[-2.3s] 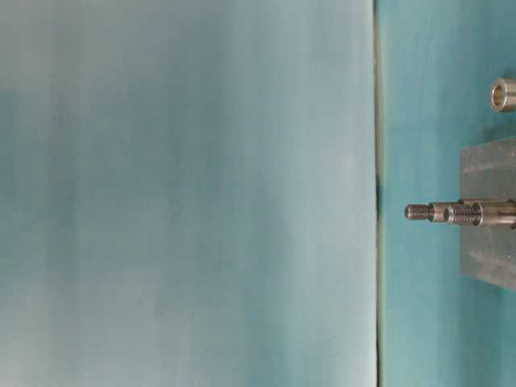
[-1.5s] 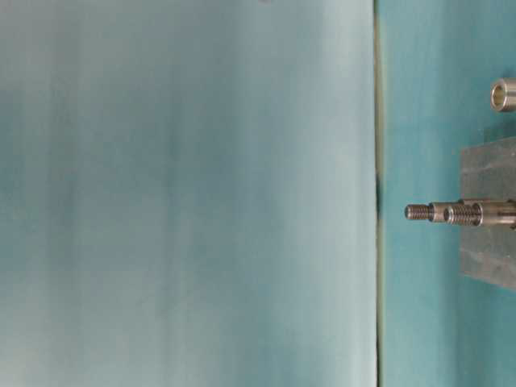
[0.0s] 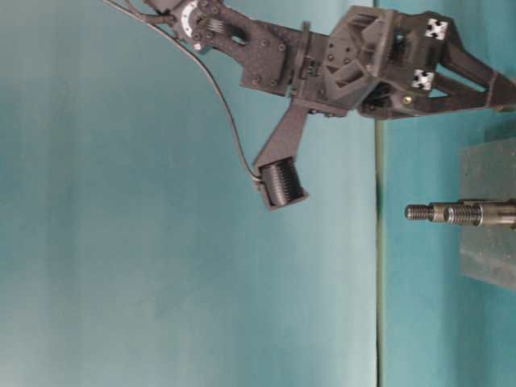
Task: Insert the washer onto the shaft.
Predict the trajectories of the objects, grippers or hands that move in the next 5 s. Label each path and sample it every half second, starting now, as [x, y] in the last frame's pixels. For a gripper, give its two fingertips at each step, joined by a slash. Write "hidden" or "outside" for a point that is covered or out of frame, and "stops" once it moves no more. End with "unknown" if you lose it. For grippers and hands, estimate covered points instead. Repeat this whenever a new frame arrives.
metal sleeve washer: [506, 95] [506, 95] [468, 117] [409, 158] [383, 210] [406, 213] [410, 212] [434, 212] [453, 212] stops
robot's right gripper: [514, 100]/[476, 107] [514, 99]/[497, 102] [497, 103]/[479, 105] [405, 168]/[393, 168] [387, 218]/[374, 216] [412, 220]/[397, 219] [417, 217]/[402, 216] [424, 224]/[392, 220] [454, 221]/[419, 216] [431, 215]/[399, 209] [418, 189]/[387, 188]

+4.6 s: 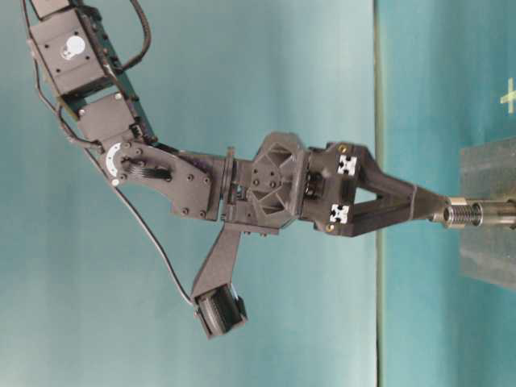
metal sleeve washer: hidden hidden hidden hidden hidden hidden hidden [455, 119] [415, 185] [429, 210] [445, 215]
robot's right gripper: [436, 211]/[403, 207] [400, 171]/[373, 170] [481, 105]/[440, 113] outside/[503, 87] outside outside outside [460, 115]/[441, 119] [402, 198]/[386, 199] [437, 213]/[418, 214] [453, 223]/[432, 224]

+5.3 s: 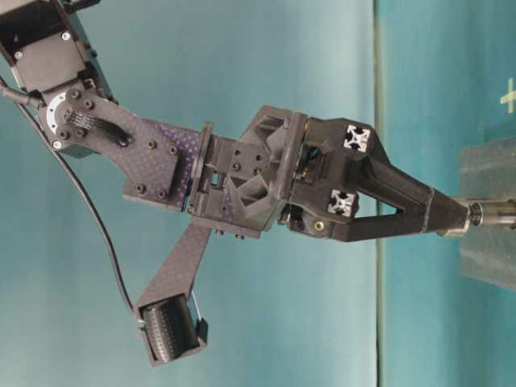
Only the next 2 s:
metal sleeve washer: [454, 217] [499, 214] [506, 214] stops
robot's right gripper: [458, 223]/[437, 223] [490, 216]/[444, 217] [494, 221]/[458, 219] [501, 216]/[470, 215] [493, 227]/[467, 221]

